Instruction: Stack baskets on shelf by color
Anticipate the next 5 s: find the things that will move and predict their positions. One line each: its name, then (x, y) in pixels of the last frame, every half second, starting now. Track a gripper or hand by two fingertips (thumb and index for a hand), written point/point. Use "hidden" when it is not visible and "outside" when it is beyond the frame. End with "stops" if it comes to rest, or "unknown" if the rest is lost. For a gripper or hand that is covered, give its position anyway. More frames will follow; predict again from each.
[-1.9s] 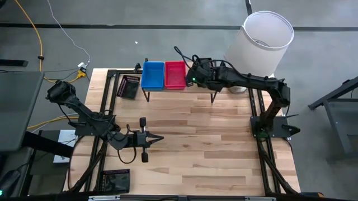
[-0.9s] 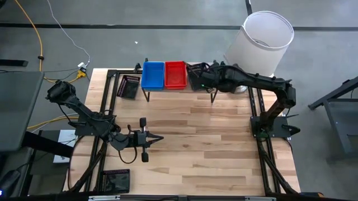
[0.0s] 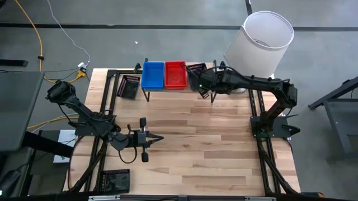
black plastic basket: (115, 181) (115, 181) (115, 181) (115, 181) (115, 181) (115, 181) (116, 180) (129, 162) (160, 119) (191, 77) (200, 71)
robot's left gripper: (164, 138)/(164, 138) (164, 138)/(164, 138) (161, 144)/(161, 144) (142, 163)/(141, 167) (130, 168)/(128, 175) (118, 168)/(118, 175) (117, 168)/(117, 174) (131, 162)/(131, 163) (164, 115)/(165, 115) (183, 72)/(183, 72) (193, 70)/(193, 70)
robot's right gripper: (213, 82)/(213, 82) (213, 84)/(213, 84) (225, 93)/(225, 93) (222, 102)/(222, 102) stops

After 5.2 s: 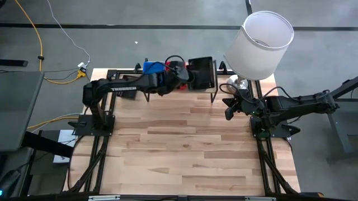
robot's left gripper: (191, 71)/(191, 71) (189, 72)/(189, 72) (187, 72)/(190, 73) (183, 66)/(187, 69) (154, 91)/(156, 95) (143, 101)/(144, 106) (143, 101)/(144, 106) (144, 103)/(145, 108) (136, 102)/(140, 109) (127, 97)/(133, 102) (129, 94)/(134, 100)

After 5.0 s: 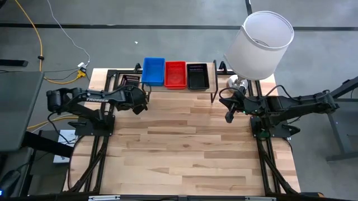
black plastic basket: (129, 87) (123, 86) (120, 93) (138, 114) (172, 111) (191, 71) (195, 71) (198, 71) (198, 75) stops
robot's left gripper: (129, 94)/(134, 100) (130, 98)/(132, 100) (133, 102)/(134, 102) (134, 129)/(134, 130) (166, 113)/(166, 113) (190, 87)/(190, 87) (201, 85)/(201, 85) (199, 83)/(199, 84) (199, 83)/(199, 85) (192, 72)/(195, 79) (172, 86)/(173, 93)

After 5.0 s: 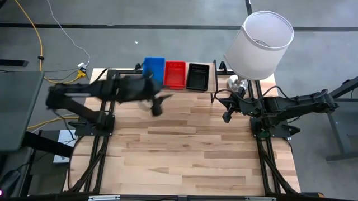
robot's left gripper: (172, 86)/(173, 93) (154, 109)/(154, 109) (146, 112)/(146, 112) (141, 111)/(141, 111) (141, 113)/(141, 113) (141, 114)/(141, 114) (141, 117)/(141, 117) (143, 117)/(143, 117) (143, 118)/(143, 118) (144, 114)/(144, 114) (144, 114)/(144, 114)
robot's right gripper: (218, 100)/(218, 100) (217, 100)/(217, 100) (216, 102)/(216, 102) (216, 101)/(216, 101) (220, 98)/(220, 98) (222, 104)/(222, 104) (222, 111)/(222, 111) (223, 110)/(223, 110) (223, 111)/(223, 111) (225, 111)/(225, 110) (225, 114)/(225, 114)

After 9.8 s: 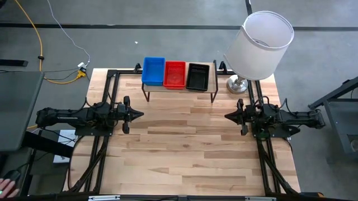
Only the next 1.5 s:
human hand: (0, 184)/(2, 179) (0, 177)/(7, 173) stops

